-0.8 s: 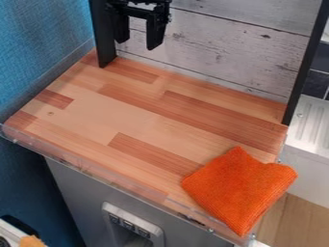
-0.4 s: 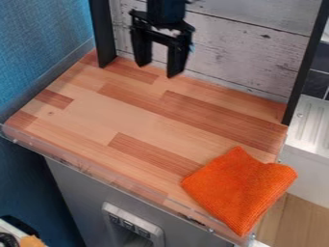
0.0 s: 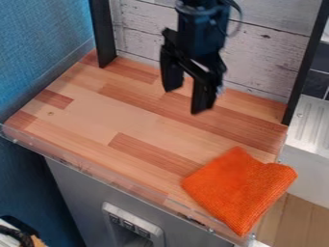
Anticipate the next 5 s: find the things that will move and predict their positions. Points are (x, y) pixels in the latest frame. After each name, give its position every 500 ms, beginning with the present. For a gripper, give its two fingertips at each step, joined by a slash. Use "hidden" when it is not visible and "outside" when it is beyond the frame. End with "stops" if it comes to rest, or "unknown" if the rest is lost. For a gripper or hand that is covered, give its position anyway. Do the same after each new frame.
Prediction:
black robot gripper: (173, 89)/(199, 112) (199, 107)/(220, 138) (221, 114)/(240, 149) (235, 107)/(254, 139) (236, 105)/(254, 135) (234, 107)/(251, 139) (232, 110)/(248, 147) (232, 115)/(248, 153) (233, 124)/(251, 160) (234, 133)/(254, 164) (232, 137)/(253, 160)

